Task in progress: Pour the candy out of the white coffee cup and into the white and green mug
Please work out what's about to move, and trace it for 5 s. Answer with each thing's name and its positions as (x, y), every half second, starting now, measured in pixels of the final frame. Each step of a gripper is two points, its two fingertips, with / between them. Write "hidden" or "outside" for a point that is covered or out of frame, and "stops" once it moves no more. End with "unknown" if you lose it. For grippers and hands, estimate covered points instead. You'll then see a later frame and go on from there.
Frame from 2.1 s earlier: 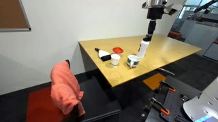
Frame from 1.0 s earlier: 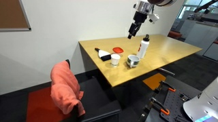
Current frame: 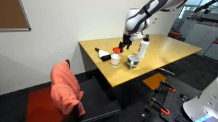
white paper coffee cup: (115, 60) (115, 60) (115, 60) (115, 60) (114, 57) (120, 50) (131, 47) (142, 43) hidden hidden hidden
gripper: (127, 49)/(121, 52) (124, 54)/(118, 57) (121, 56)/(115, 58) (118, 57)/(116, 58) (117, 56)/(116, 56) (123, 47)/(123, 47) (136, 39)/(136, 39) (146, 39)/(146, 39) (150, 42)/(150, 42) (151, 42)/(151, 42) (152, 45)/(152, 45)

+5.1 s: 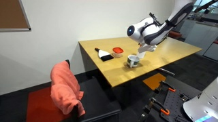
white paper coffee cup: hidden hidden hidden hidden hidden hidden hidden hidden hidden (138, 44) (129, 45)
gripper: (152, 45)/(152, 45) (149, 49)/(149, 49) (146, 50)/(146, 50) (145, 50)/(145, 50) (145, 49)/(145, 50) (145, 48)/(145, 49) (144, 47)/(144, 47) (143, 47)/(143, 47) (145, 42)/(144, 43) (143, 41)/(143, 41) (134, 43)/(133, 43)

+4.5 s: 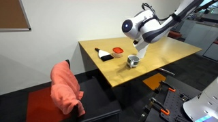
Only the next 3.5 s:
white paper coffee cup: (138, 44) (128, 46) (120, 53) (114, 57) (112, 57) (112, 57) (112, 58) (113, 59)
gripper: (143, 41)/(142, 41) (133, 43)/(132, 44) (123, 49)/(122, 50) (117, 57)/(117, 57) (114, 53)/(114, 53) (114, 55)/(114, 55) (114, 55)/(113, 56) (116, 52)/(111, 54)

